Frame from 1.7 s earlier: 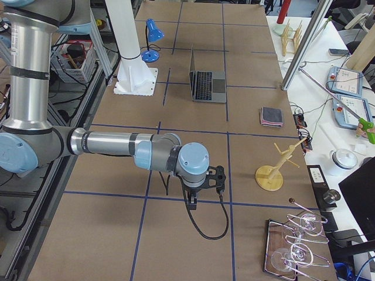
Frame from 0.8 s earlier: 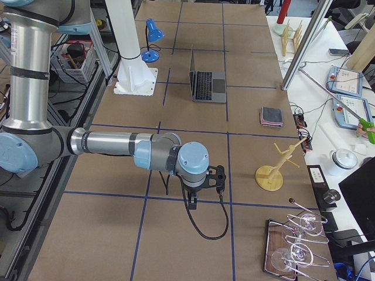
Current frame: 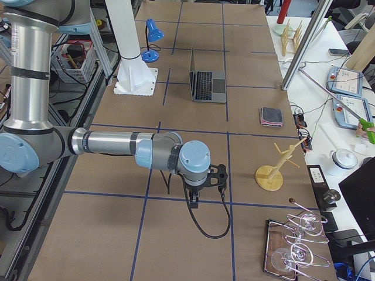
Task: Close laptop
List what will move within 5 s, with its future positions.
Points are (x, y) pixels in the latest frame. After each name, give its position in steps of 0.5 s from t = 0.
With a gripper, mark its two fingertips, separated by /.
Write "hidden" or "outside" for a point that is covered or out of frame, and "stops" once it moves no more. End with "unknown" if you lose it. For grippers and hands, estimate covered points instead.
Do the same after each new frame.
robot's left gripper: outside outside outside (208, 6)/(210, 9) (200, 19)/(202, 21) (190, 28)/(190, 28) (182, 37)/(182, 37) (181, 46)/(181, 46) (181, 54)/(181, 54) (184, 54)/(184, 54) (193, 51)/(193, 51)
robot's right gripper: (195, 180)/(194, 202) (196, 177)/(195, 199) (198, 167)/(199, 188) (203, 142)/(204, 162) (203, 102)/(203, 115) (190, 86)/(190, 86) (172, 74)/(172, 74) (167, 72)/(167, 72) (172, 75)/(172, 75) (180, 73)/(180, 73) (193, 72)/(193, 72)

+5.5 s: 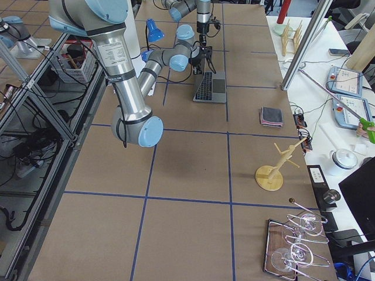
robot's left gripper: (202, 53)/(202, 53) (210, 57)/(210, 57) (213, 60)/(213, 60) (217, 66)/(217, 66) (219, 70)/(219, 70) (220, 72)/(220, 72) (220, 72)/(220, 72) (226, 58)/(228, 60) (229, 33)/(231, 36) (225, 13)/(224, 18) outside/(216, 0)
robot's right gripper: (201, 74)/(201, 74) (209, 77)/(209, 77) (218, 81)/(218, 81) (224, 81)/(224, 81) (228, 80)/(228, 80) (230, 79)/(230, 79) (231, 78)/(231, 78) (229, 79)/(229, 81) (218, 93)/(217, 105) (204, 129)/(207, 143) (199, 167)/(205, 186)

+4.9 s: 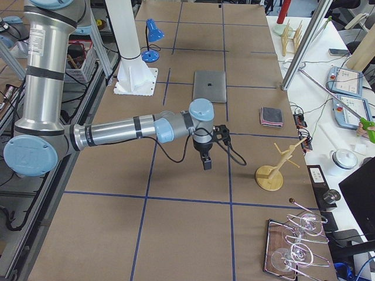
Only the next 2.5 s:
robot's left gripper: outside/(218, 3) outside stops
robot's right gripper: (201, 160)/(206, 177) (195, 176)/(201, 195) (187, 182)/(189, 203) (187, 183)/(187, 204) (187, 178)/(184, 200) (186, 179)/(184, 201)

